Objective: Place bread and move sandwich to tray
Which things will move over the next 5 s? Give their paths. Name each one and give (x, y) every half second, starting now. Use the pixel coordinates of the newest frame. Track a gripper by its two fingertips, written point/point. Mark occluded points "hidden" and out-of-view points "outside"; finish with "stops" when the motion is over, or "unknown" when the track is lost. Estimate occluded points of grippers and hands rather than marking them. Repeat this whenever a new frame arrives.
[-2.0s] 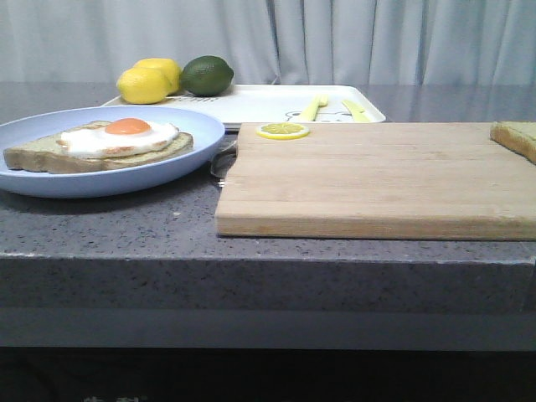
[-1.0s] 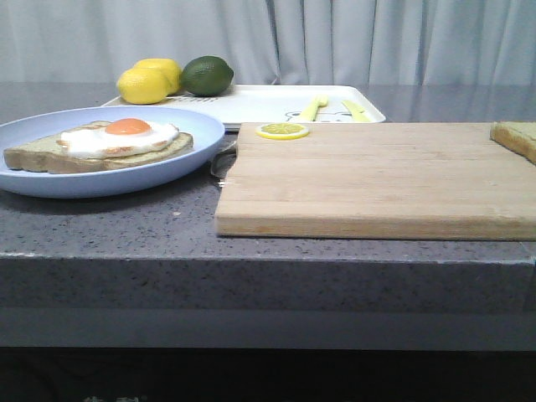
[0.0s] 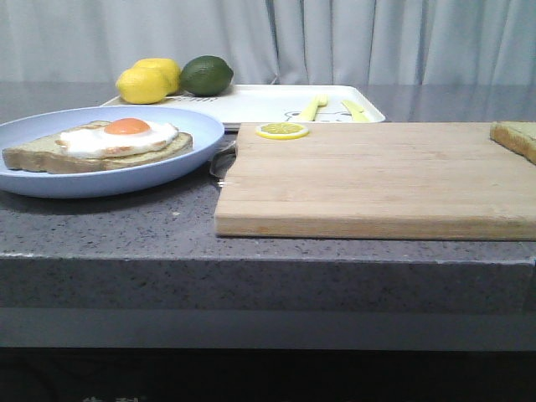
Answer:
plain bread slice: (521, 138) (521, 138) (521, 138) (521, 138) (521, 138) (521, 138) (521, 138) (521, 138) (523, 115) (514, 90) (214, 15)

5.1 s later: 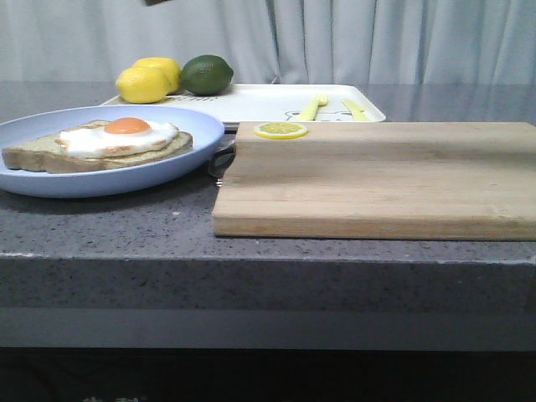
plain bread slice: (156, 2) (71, 44) (90, 103) (92, 108) (102, 116) (116, 119) (116, 120) (116, 120) (116, 120) (116, 120) (120, 119)
robot's left gripper: outside outside outside outside outside outside outside outside outside/(18, 99) (3, 158)/(69, 160) (46, 167)/(56, 166)
robot's right gripper: outside outside/(169, 2) (186, 59)/(191, 70) (178, 61)/(189, 82) (206, 93)/(220, 120) outside/(303, 22) outside outside outside stops

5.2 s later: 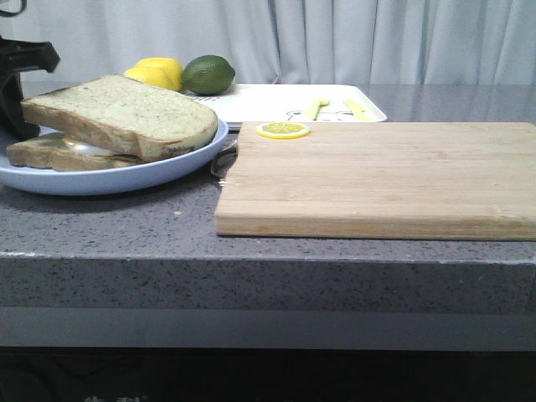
plain bread slice: (121, 118) (105, 88) (143, 2) (208, 27) (247, 53) (252, 73) (255, 77) stops
light blue plate: (105, 150) (91, 120) (123, 9) (191, 45) (230, 76) (233, 93) (238, 99) stops
toast with fried egg: (101, 147) (75, 115) (109, 3) (182, 46) (226, 81) (230, 94) stops
robot's left gripper: (46, 163)/(53, 162) (17, 102)/(19, 100) outside (173, 27)/(175, 26) (191, 90)/(193, 89) (190, 93)/(197, 88) (169, 44)/(181, 34) (160, 7)/(160, 7) outside outside outside

